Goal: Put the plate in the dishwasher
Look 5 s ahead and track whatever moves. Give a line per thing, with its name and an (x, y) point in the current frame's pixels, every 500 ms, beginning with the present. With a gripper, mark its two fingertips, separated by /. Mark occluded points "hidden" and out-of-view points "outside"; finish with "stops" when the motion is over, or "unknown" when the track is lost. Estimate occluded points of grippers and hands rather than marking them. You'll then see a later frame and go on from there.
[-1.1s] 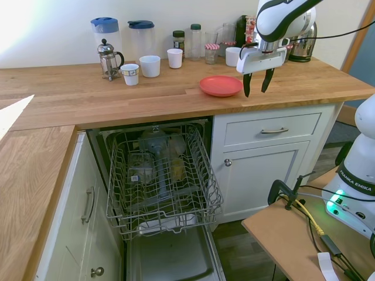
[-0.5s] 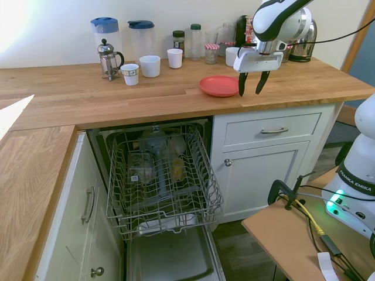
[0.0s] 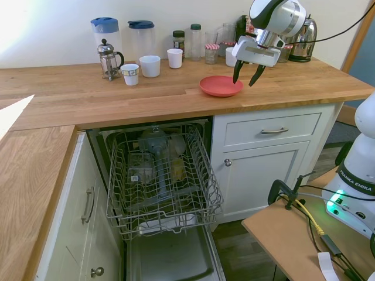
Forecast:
red plate: (221, 86) (221, 86) (221, 86) (219, 86) (218, 86) (216, 85) (202, 62) (182, 56) (180, 86) (172, 125) (160, 162)
robot gripper: (234, 84)/(250, 87) (230, 84)/(245, 88) (229, 85)/(243, 89) (230, 86)/(240, 88) (231, 86)/(237, 86) (232, 82)/(235, 82) (217, 53)/(219, 53) (194, 40)/(196, 40) (184, 63)/(185, 62) (166, 108)/(168, 106) (147, 158)/(148, 156)

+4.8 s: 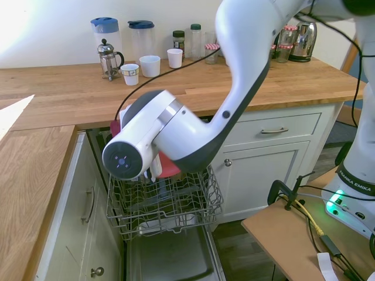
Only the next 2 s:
red plate: (163, 155) (156, 173) (149, 185) (147, 185) (144, 193)
robot gripper: (151, 149)/(153, 148) (140, 171)/(141, 169) (131, 185)/(132, 183) (127, 180)/(128, 178) (124, 183)/(125, 181)

